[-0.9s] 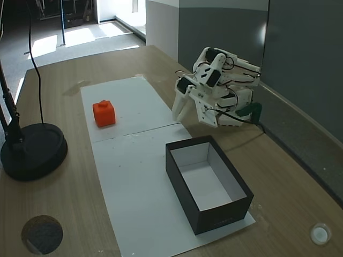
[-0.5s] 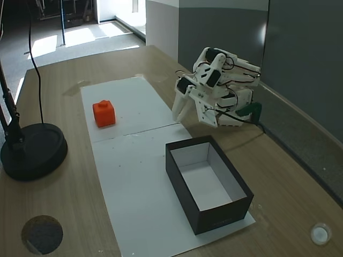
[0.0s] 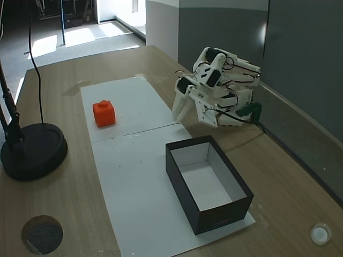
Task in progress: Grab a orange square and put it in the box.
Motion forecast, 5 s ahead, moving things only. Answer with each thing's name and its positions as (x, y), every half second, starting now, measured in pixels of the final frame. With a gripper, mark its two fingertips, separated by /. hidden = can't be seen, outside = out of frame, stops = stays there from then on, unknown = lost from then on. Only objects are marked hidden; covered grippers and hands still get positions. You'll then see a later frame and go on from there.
orange cube: (104, 114) (104, 114) (104, 114) (104, 114) (104, 114) (104, 114) (107, 113) (138, 59) (214, 82) (226, 110) (220, 133)
white robot gripper: (175, 120)/(177, 122) (149, 102)/(162, 110) (124, 101)/(141, 106) (99, 101)/(121, 102) (95, 105)/(117, 106) (92, 109)/(114, 111) (96, 112)/(113, 112) (132, 52)/(148, 60) (216, 81)/(217, 81) (229, 112)/(227, 108) (222, 138)/(222, 130)

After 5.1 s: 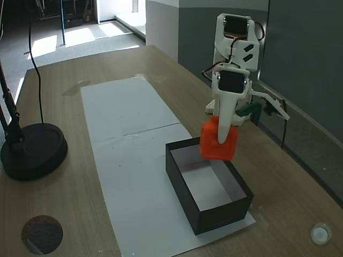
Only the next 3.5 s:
orange cube: (219, 138) (212, 151) (206, 173) (205, 178) stops
white robot gripper: (221, 143)/(221, 135) (214, 157)/(215, 147) (212, 161)/(214, 149) (192, 112)/(193, 107) (166, 50)/(167, 54) (169, 75)/(170, 78) (171, 100)/(174, 102) (174, 119)/(177, 121)

